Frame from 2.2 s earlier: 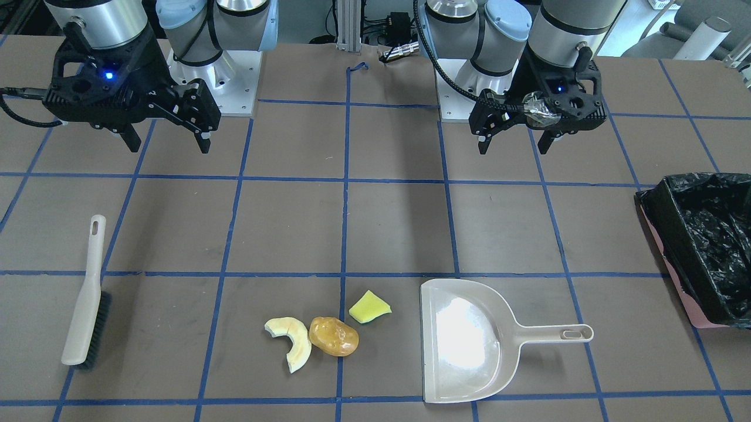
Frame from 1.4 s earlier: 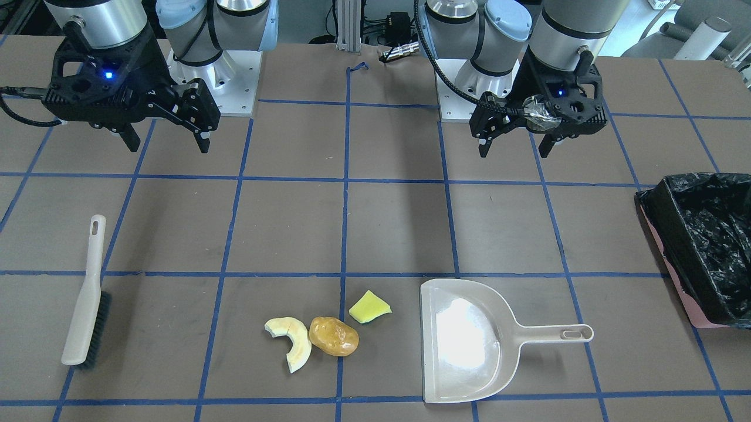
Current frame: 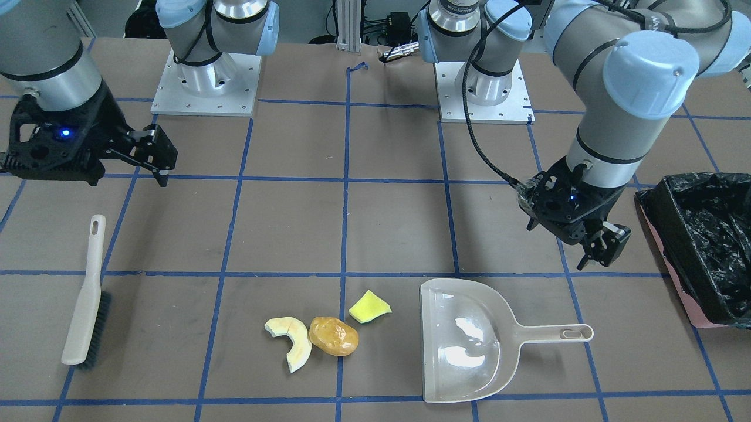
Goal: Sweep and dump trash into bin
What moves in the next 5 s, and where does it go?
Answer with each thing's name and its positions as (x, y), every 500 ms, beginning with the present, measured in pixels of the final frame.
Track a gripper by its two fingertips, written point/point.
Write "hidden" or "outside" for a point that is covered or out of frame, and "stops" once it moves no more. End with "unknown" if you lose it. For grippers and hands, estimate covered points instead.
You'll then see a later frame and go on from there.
white hand brush: (87, 301) (87, 301) (87, 301) (87, 301) (87, 301) (86, 302) (84, 302) (83, 303) (92, 308) (102, 313) (138, 315)
robot's left gripper: (576, 264)/(530, 229) (594, 304)/(565, 259) (594, 347)/(581, 297) (580, 361)/(570, 314) (566, 355)/(556, 310) (559, 351)/(551, 312) (555, 348)/(549, 315) (551, 340)/(547, 318) stops
robot's right gripper: (166, 182)/(102, 182) (110, 196)/(51, 196) (114, 225)/(62, 226) (127, 240)/(79, 243) (123, 238)/(79, 240) (115, 236)/(78, 236) (111, 236)/(86, 236) (105, 237)/(91, 237) (101, 238)/(87, 238) (128, 243)/(114, 242) (172, 252)/(158, 251)

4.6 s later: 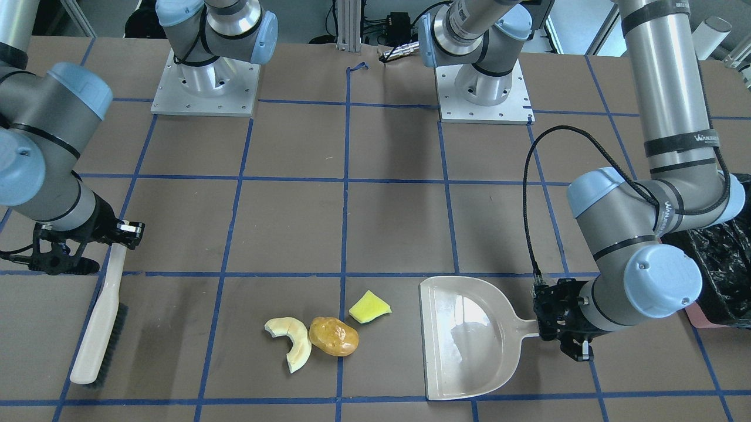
white hand brush: (103, 314) (145, 316) (187, 317) (229, 319) (248, 315) (268, 311) (290, 308) (313, 305) (343, 305) (381, 309) (420, 312)
pale curved melon slice: (292, 340) (292, 340) (292, 340) (292, 340) (294, 340) (299, 341) (314, 343) (329, 345) (356, 348) (394, 354) (432, 359)
brown potato: (333, 336) (333, 336) (333, 336) (333, 336) (335, 336) (340, 337) (354, 338) (369, 339) (394, 340) (429, 341) (464, 341)
yellow sponge piece: (370, 307) (370, 307) (370, 307) (370, 307) (370, 307) (370, 307) (372, 307) (373, 306) (389, 307) (418, 311) (447, 314)
robot's right gripper: (135, 244)/(120, 243) (181, 255)/(167, 253) (235, 260)/(222, 257) (259, 249)/(246, 246) (279, 248)/(267, 244) (298, 245)/(286, 242) (319, 243)/(307, 240) (338, 237)/(326, 234) (366, 241)/(354, 238) (405, 245)/(393, 242) (437, 248)/(424, 246)

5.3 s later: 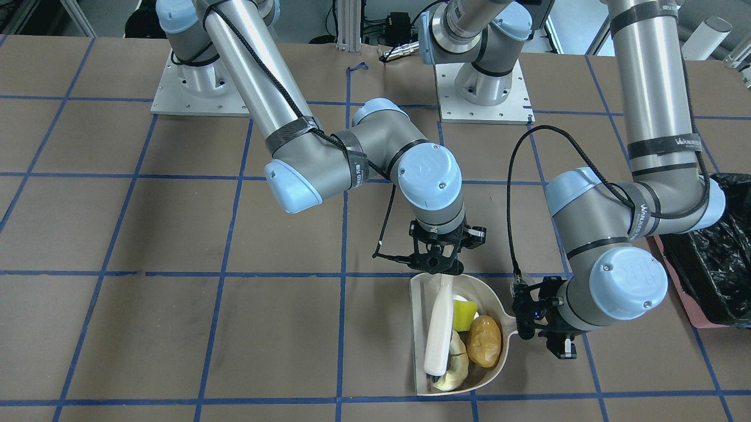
white hand brush: (441, 314) (411, 317) (380, 319) (324, 323) (186, 333) (146, 337) (106, 340) (68, 343) (69, 339) (71, 335) (73, 331)
beige dustpan: (469, 332) (469, 332) (469, 333) (476, 331) (510, 320) (587, 278) (663, 237) (736, 197) (747, 203) stops
pale curved melon slice: (454, 362) (452, 363) (451, 363) (457, 362) (494, 350) (572, 305) (649, 260) (723, 217) hidden hidden hidden
brown potato: (483, 341) (484, 341) (484, 341) (492, 340) (529, 331) (604, 293) (679, 255) (750, 219) hidden hidden hidden
yellow sponge piece: (464, 315) (462, 316) (460, 316) (466, 315) (502, 305) (582, 267) (662, 228) (738, 191) hidden hidden hidden
robot's left gripper: (541, 333)/(538, 317) (541, 334)/(538, 317) (541, 334)/(538, 317) (546, 335)/(543, 319) (585, 330)/(582, 313) (665, 301)/(662, 284) outside outside outside outside outside
robot's right gripper: (456, 246)/(443, 244) (462, 243)/(449, 242) (432, 237)/(419, 235) (354, 242)/(340, 240) (212, 253)/(197, 250) (119, 260)/(104, 258) (98, 268)/(83, 267) (97, 267)/(82, 266) (93, 266)/(78, 266) (97, 263)/(83, 262) (97, 260)/(83, 260)

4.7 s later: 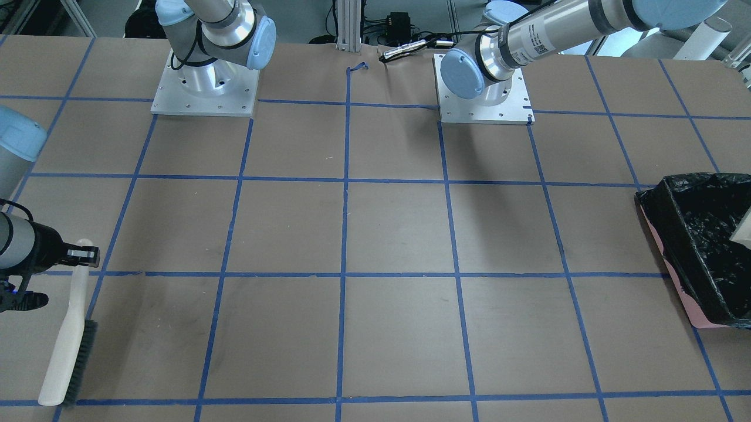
white hand brush: (72, 333) (73, 329) (75, 324) (78, 318) (78, 315) (77, 315) (77, 313) (83, 308) stops
beige dustpan: (750, 204) (750, 202) (750, 199) (750, 197) (750, 196) (750, 197) (750, 197) (750, 199) (732, 225) (666, 263) (598, 301)
yellow sponge piece: hidden hidden hidden (750, 213) (744, 215) (734, 218) (725, 221) (727, 222) hidden hidden hidden
robot's left gripper: outside outside outside outside outside outside outside outside outside outside (676, 325)/(673, 306)
robot's right gripper: (98, 262)/(84, 261) (99, 258)/(85, 258) (99, 253)/(84, 253) (101, 248)/(87, 247) (100, 246)/(86, 246) (102, 246)/(88, 245) (102, 245)/(86, 245) (107, 246)/(80, 245) (103, 247)/(71, 246) (73, 246)/(31, 243) (72, 221)/(14, 214)

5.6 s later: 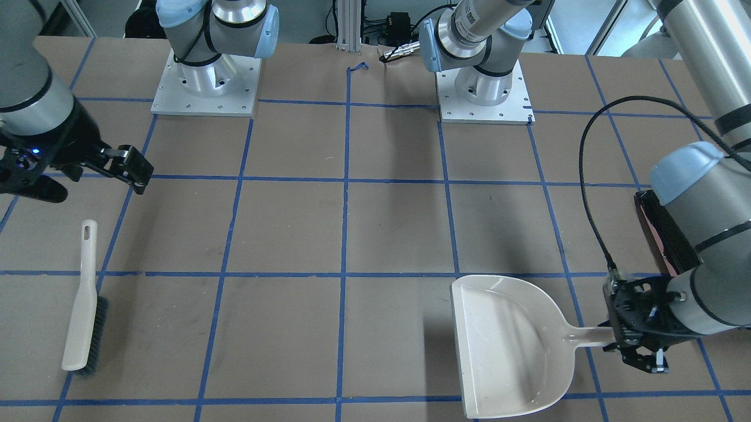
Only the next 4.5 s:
beige dustpan: (521, 343) (506, 345) (494, 345) stops
robot's left gripper: (610, 347)/(605, 328) (573, 353)/(570, 335) (572, 351)/(569, 334) (567, 349)/(564, 332) (568, 357)/(562, 324) (578, 354)/(564, 306) (562, 313)/(540, 263) (546, 237)/(512, 191) (520, 183)/(472, 152) (525, 160)/(471, 145)
robot's right gripper: (139, 190)/(81, 178) (202, 178)/(144, 165) (214, 165)/(155, 155) (214, 159)/(154, 149) (222, 157)/(161, 151) stops

